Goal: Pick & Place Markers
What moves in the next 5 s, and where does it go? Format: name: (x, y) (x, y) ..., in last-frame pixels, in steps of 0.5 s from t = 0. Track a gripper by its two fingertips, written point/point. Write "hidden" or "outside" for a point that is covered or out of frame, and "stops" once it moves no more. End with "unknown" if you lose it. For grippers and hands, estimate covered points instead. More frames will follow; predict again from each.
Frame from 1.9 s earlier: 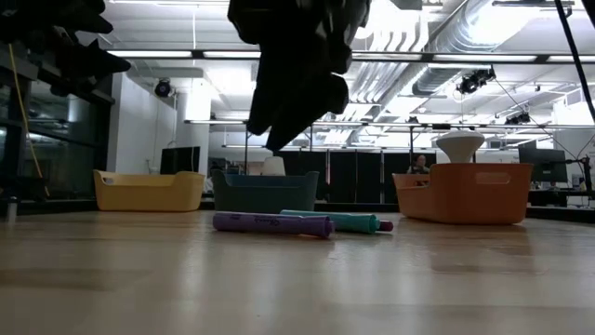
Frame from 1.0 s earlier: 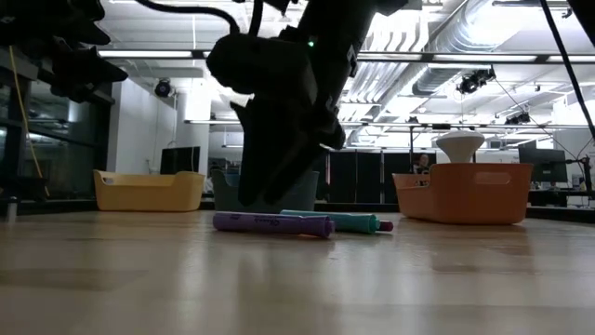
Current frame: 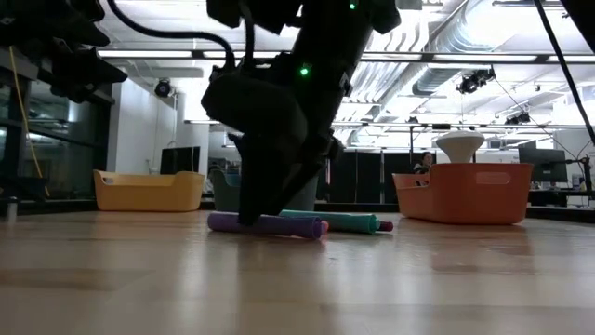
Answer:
purple marker: (265, 225) (265, 225) (264, 225) (261, 225) (258, 224) (245, 190) (239, 131) (289, 75) (346, 46) (400, 81) (453, 131)
robot's left gripper: (125, 77)/(109, 44) (121, 84)/(104, 52) (121, 85)/(104, 53) (121, 85)/(104, 54) (121, 85)/(104, 54) (121, 85)/(104, 54) (120, 85)/(104, 54) (120, 88)/(103, 57) (116, 95)/(101, 65) stops
robot's right gripper: (243, 241)/(263, 234) (236, 279)/(259, 269) (244, 284)/(261, 277) (257, 294)/(264, 291) (248, 287)/(256, 286) (232, 247)/(239, 246) (213, 144)/(220, 147) (281, 101)/(286, 103) (340, 64)/(343, 65) (401, 87)/(405, 87) (440, 150)/(445, 151)

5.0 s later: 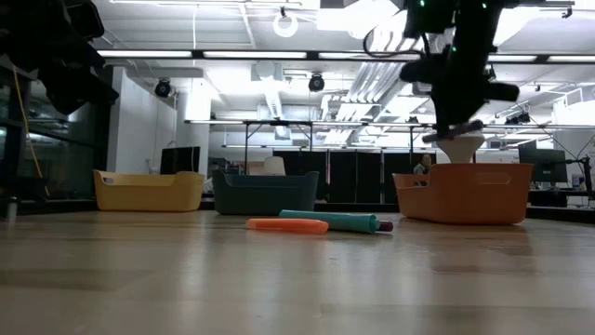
purple marker: (453, 131) (464, 158) (472, 179) hidden hidden hidden hidden hidden hidden hidden hidden
robot's right gripper: (440, 150)/(445, 151) (444, 190)/(450, 191) (450, 205)/(457, 206) (452, 211)/(459, 212) (442, 207)/(456, 211) (411, 158)/(423, 161) (359, 88)/(367, 97) (329, 57)/(336, 71) (278, 111)/(286, 126) (264, 175)/(274, 182) (257, 189)/(271, 193)

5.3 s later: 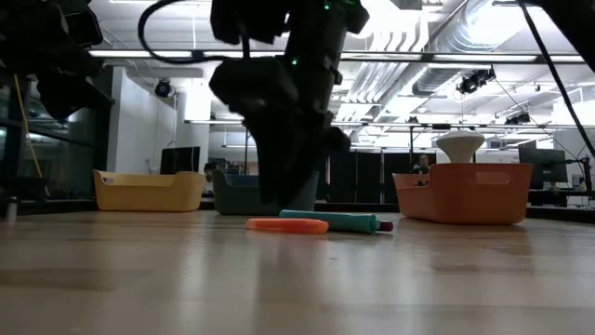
orange highlighter: (287, 225) (284, 226) (279, 226) (277, 226) (276, 226) (274, 220) (270, 209) (247, 125) (252, 115) (266, 130) (275, 149)
robot's left gripper: (110, 105)/(98, 76) (109, 105)/(97, 75) (109, 106)/(96, 76) (107, 110)/(94, 81) (103, 110)/(89, 80) (103, 110)/(89, 80) (103, 110)/(89, 81) (103, 110)/(90, 81) (104, 111)/(90, 81) (101, 114)/(89, 85) (100, 114)/(90, 84)
robot's right gripper: (265, 216)/(279, 218) (267, 228)/(281, 228) (265, 253)/(279, 251) (272, 262)/(278, 257) (279, 283)/(280, 281) (282, 280)/(284, 278) (276, 245)/(278, 245) (243, 138)/(245, 139) (250, 126)/(252, 127) (265, 141)/(266, 141) (274, 156)/(274, 156)

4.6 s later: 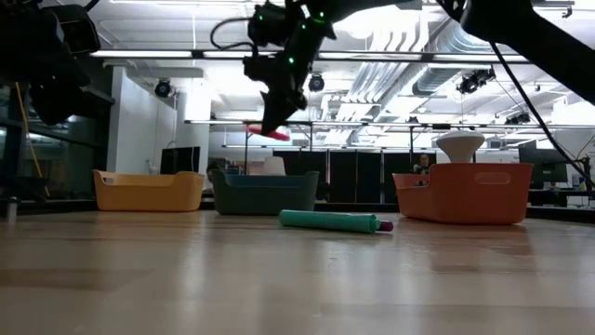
orange highlighter: (269, 133) (277, 154) (284, 179) (285, 187) hidden hidden hidden hidden hidden hidden hidden
robot's left gripper: (101, 114)/(89, 85) (100, 114)/(90, 84) (99, 115)/(91, 83) (100, 115)/(93, 83) (100, 115)/(92, 83) (100, 115)/(92, 84) (99, 117)/(91, 86) (98, 119)/(90, 89) (96, 120)/(88, 90) (94, 121)/(85, 90) (91, 124)/(82, 94)
robot's right gripper: (265, 143)/(266, 143) (273, 161)/(274, 162) (282, 186)/(282, 187) (287, 191)/(288, 193) (287, 178)/(290, 181) (291, 118)/(296, 124) (276, 85)/(282, 96) (289, 105)/(301, 116) (301, 190)/(322, 189) (299, 222)/(320, 215) (288, 229)/(310, 224)

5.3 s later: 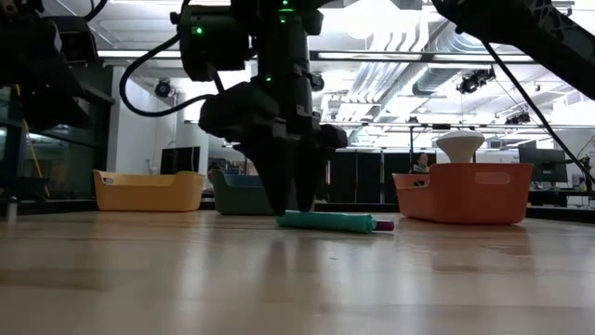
teal marker: (325, 221) (319, 221) (320, 221) (320, 221) (318, 221) (315, 221) (312, 221) (312, 222) (311, 222) (310, 192) (307, 142)
robot's right gripper: (279, 230)/(302, 226) (269, 233)/(291, 231) (285, 225)/(304, 221) (292, 224)/(309, 218) (281, 233)/(300, 227) (275, 254)/(290, 246) (284, 261)/(301, 254) (297, 273)/(304, 269) (300, 283)/(303, 280) (289, 254)/(293, 253) (281, 171)/(285, 172)

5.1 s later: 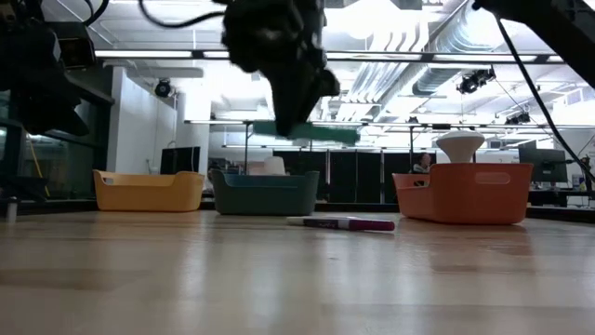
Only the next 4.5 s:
teal marker: (306, 132) (336, 88) (374, 103) (421, 140) (451, 165) hidden hidden hidden hidden hidden
robot's left gripper: (87, 132)/(78, 105) (87, 132)/(79, 105) (85, 133)/(77, 105) (86, 133)/(78, 106) (86, 133)/(79, 106) (85, 134)/(81, 105) (87, 134)/(85, 105) (87, 133)/(85, 105) (88, 133)/(85, 106) (96, 132)/(91, 107)
robot's right gripper: (287, 152)/(291, 153) (327, 98)/(330, 100) (350, 114)/(354, 115) (406, 158)/(411, 159) (436, 181)/(442, 183) (442, 203)/(448, 204) (442, 202)/(453, 205) (422, 181)/(432, 184) (380, 129)/(388, 135) (387, 144)/(393, 152)

